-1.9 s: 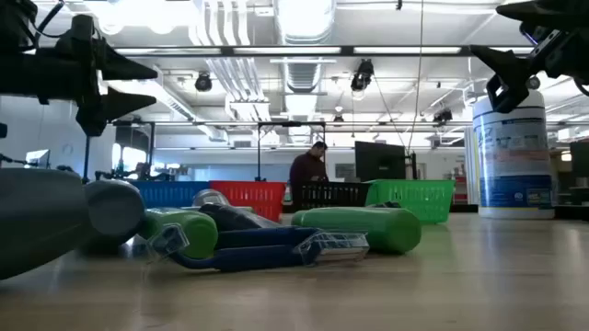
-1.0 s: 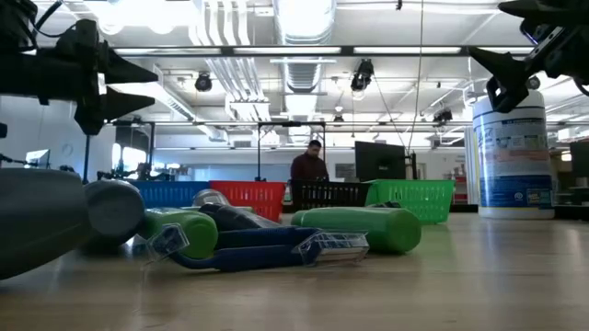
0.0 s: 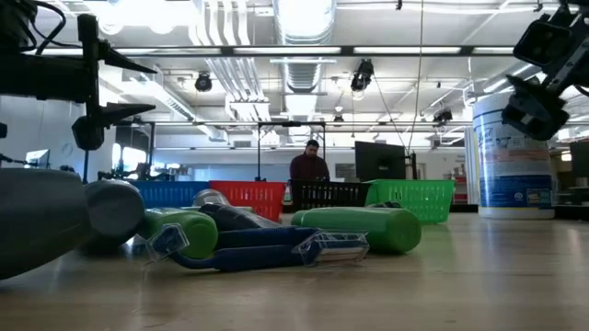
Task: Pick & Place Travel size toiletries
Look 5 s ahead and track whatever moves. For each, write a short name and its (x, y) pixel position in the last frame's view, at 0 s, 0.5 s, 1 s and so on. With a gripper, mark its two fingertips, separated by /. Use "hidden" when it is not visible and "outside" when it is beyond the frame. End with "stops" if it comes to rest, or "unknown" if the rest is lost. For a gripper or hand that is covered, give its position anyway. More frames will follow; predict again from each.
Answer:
robot's right gripper: (541, 10)/(497, 80) (475, 21)/(471, 78) outside outside outside outside outside outside (538, 134)/(539, 134) (388, 127)/(388, 128) (387, 190)/(388, 190)

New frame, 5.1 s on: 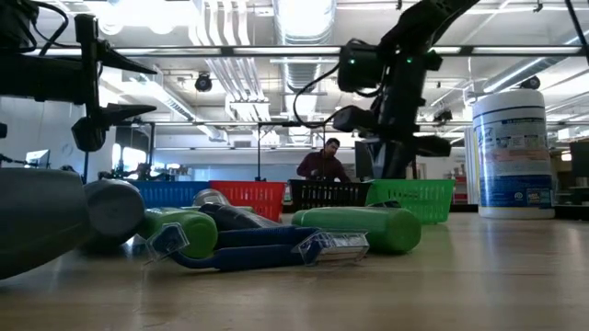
robot's left gripper: (153, 111)/(156, 79) (153, 112)/(156, 79) (152, 108)/(155, 76) (159, 99)/(161, 64) (137, 118)/(125, 87) (96, 168)/(42, 156) (110, 187)/(66, 189) (106, 226)/(66, 232) (135, 141)/(151, 123) (174, 164)/(195, 152) (185, 196)/(217, 182)
robot's right gripper: (378, 187)/(381, 188) (375, 165)/(394, 169) (356, 123)/(376, 135) (350, 114)/(371, 130) (374, 107)/(390, 128) (410, 113)/(416, 130) (406, 117)/(411, 130) (406, 117)/(412, 129) (391, 113)/(404, 125) (379, 118)/(396, 128) (381, 122)/(399, 132)

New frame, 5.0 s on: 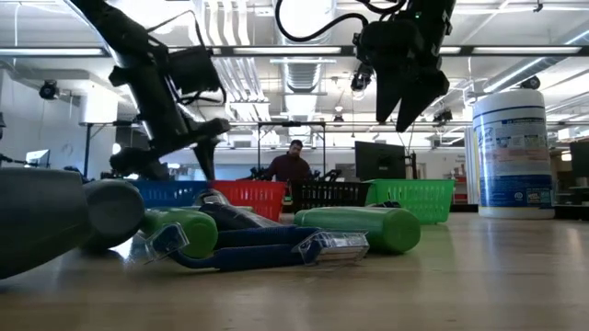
gray bottle: (107, 215) (107, 215) (108, 215) (116, 209) (138, 181) (159, 153) (169, 155) (175, 166) (175, 172) (178, 183) (181, 188)
robot's left gripper: (185, 196)/(217, 182) (199, 71)/(167, 31) (154, 167)/(52, 165) (138, 233)/(48, 243) (148, 109)/(160, 90) (171, 162)/(193, 151) (184, 148)/(162, 154) (201, 160)/(177, 168) (190, 180)/(161, 187) (197, 172)/(167, 182) (215, 134)/(184, 151)
robot's right gripper: (381, 122)/(399, 132) (391, 123)/(397, 131) (400, 127)/(405, 135) (406, 130)/(409, 137) (401, 132)/(406, 136) (376, 131)/(393, 135) (378, 131)/(392, 134) (381, 132)/(392, 135) stops

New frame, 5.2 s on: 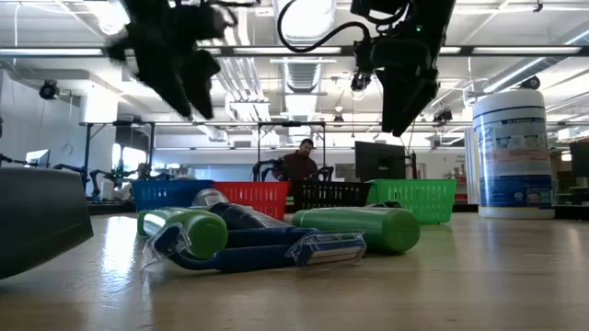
gray bottle: (33, 222) hidden hidden hidden hidden (143, 131) (168, 154) (195, 175) (199, 179) stops
dark gray tube: (249, 223) (249, 223) (249, 223) (256, 223) (264, 223) (273, 223) stops
blue razor with clear cap: (249, 256) (249, 256) (249, 256) (261, 255) (276, 253) (291, 252) stops
blue razor with clear cap: (293, 243) (293, 243) (293, 243) (301, 243) (311, 243) (321, 244) stops
robot's left gripper: (211, 114)/(191, 110) (99, 99)/(16, 29) outside (40, 259)/outside (132, 238)/(67, 264) (138, 136)/(155, 128) (195, 165)/(214, 150) (189, 188)/(220, 170) (160, 159)/(197, 141) (220, 138)/(174, 146) (240, 197)/(193, 207)
robot's right gripper: (387, 133)/(396, 136) (387, 134)/(395, 136) (391, 136)/(398, 135) (391, 136)/(398, 135) (392, 137)/(399, 135) (396, 138)/(402, 136) (392, 137)/(403, 136) (392, 137)/(404, 136) (393, 138)/(405, 136) (405, 140)/(412, 137) (408, 141)/(416, 138)

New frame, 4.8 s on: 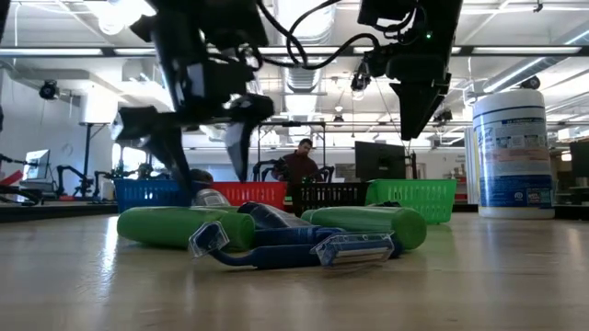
gray bottle: (212, 208) (209, 208) (241, 125) (179, 149) (161, 165) (171, 173) stops
dark razor: (373, 214) (373, 214) (373, 214) (373, 214) (373, 214) (373, 214) (373, 214) hidden (335, 192) (297, 144) hidden
blue razor with clear cap: (323, 244) (323, 244) (323, 244) (323, 244) (323, 244) (323, 244) (323, 244) (320, 244) (312, 246) stops
robot's left gripper: (246, 179)/(200, 193) (232, 218)/(193, 226) (234, 136)/(234, 130) (173, 151)/(197, 140) (149, 182)/(187, 170) (179, 120)/(200, 96) (170, 73)/(178, 35) (154, 56)/(154, 11) (154, 57)/(153, 15) (158, 61)/(154, 21) (158, 64)/(154, 25)
robot's right gripper: (406, 140)/(413, 138) (409, 141)/(416, 138) (408, 141)/(416, 138) (403, 140)/(413, 136) (402, 131)/(404, 136) (405, 149)/(384, 158) (379, 221)/(366, 212) (363, 236)/(358, 232) (356, 228)/(353, 226) (273, 99)/(284, 110) (241, 140)/(256, 152)

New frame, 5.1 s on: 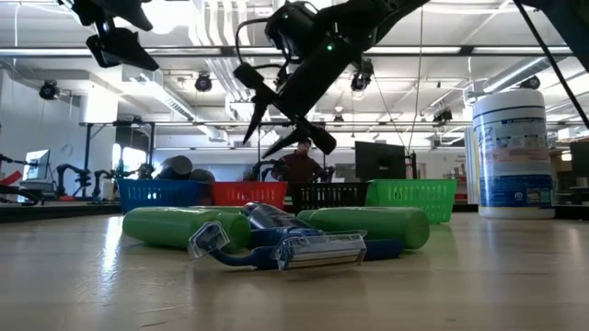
green bottle: (210, 220) (210, 220) (210, 220) (230, 185) (251, 151) (303, 152) hidden hidden hidden hidden hidden
green bottle: (364, 228) (364, 228) (364, 228) (364, 228) (364, 228) (364, 228) (364, 228) (364, 228) (364, 228) (358, 214) (348, 182)
robot's left gripper: (157, 64)/(153, 25) (148, 77)/(122, 38) (189, 175)/(153, 161) (231, 217)/(215, 218) (249, 198)/(248, 197) (316, 154)/(328, 145) (312, 177)/(337, 159) (271, 116)/(268, 97) (196, 95)/(180, 67) (161, 85)/(139, 54) (120, 110)/(87, 81)
robot's right gripper: (247, 143)/(262, 155) (284, 131)/(303, 144) (384, 118)/(395, 130) (443, 97)/(455, 108) (478, 90)/(488, 104) (459, 75)/(475, 93) (459, 77)/(474, 95) (454, 93)/(455, 122) (374, 163)/(393, 181) (372, 246)/(390, 238) (327, 127)/(340, 133)

